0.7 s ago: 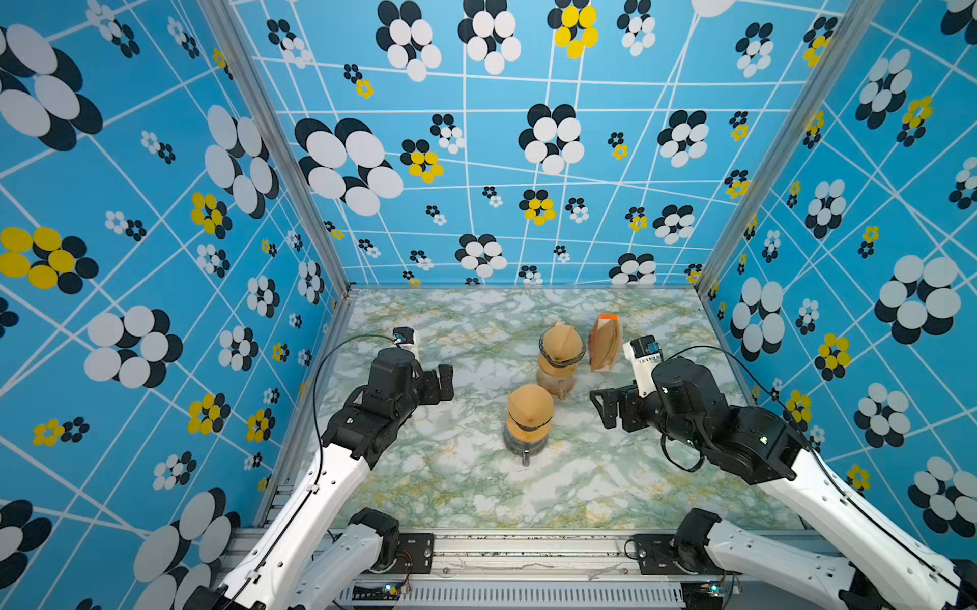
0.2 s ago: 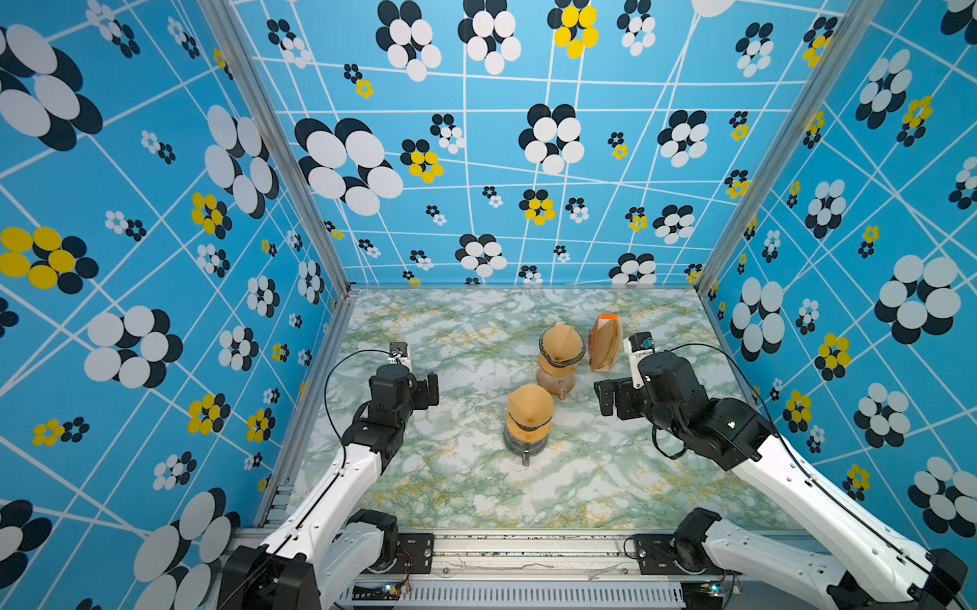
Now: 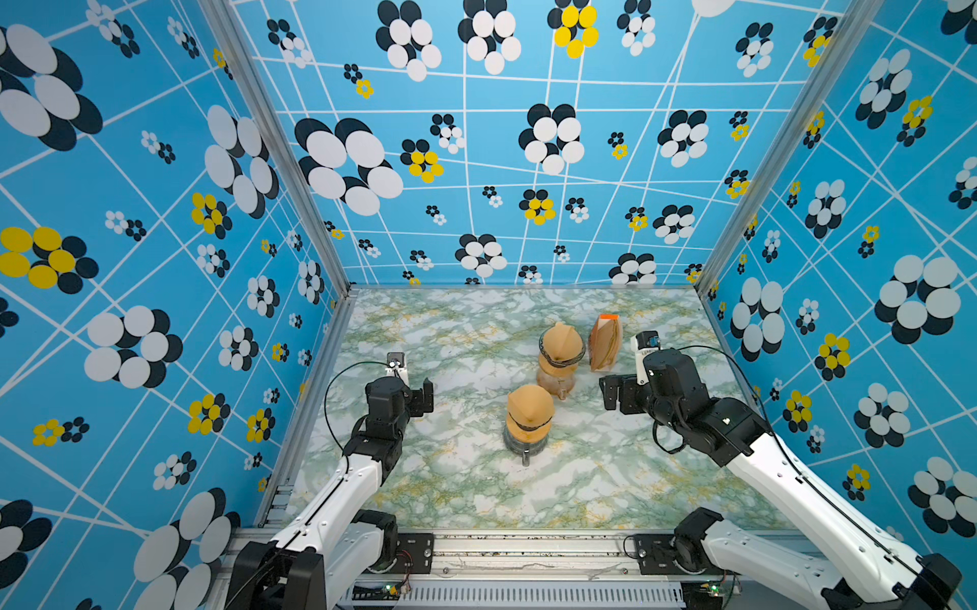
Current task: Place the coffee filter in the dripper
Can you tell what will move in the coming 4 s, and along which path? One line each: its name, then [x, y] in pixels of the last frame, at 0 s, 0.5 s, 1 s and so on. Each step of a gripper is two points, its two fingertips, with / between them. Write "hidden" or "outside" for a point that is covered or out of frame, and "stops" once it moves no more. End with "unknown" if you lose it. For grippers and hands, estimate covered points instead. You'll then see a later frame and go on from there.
robot's right gripper: [601, 381]/[643, 378] [605, 374]/[646, 372] [609, 373]/[648, 374] [633, 372]/[673, 377] [645, 366]/[682, 373] [642, 363]/[680, 367] [635, 367]/[671, 370] stops

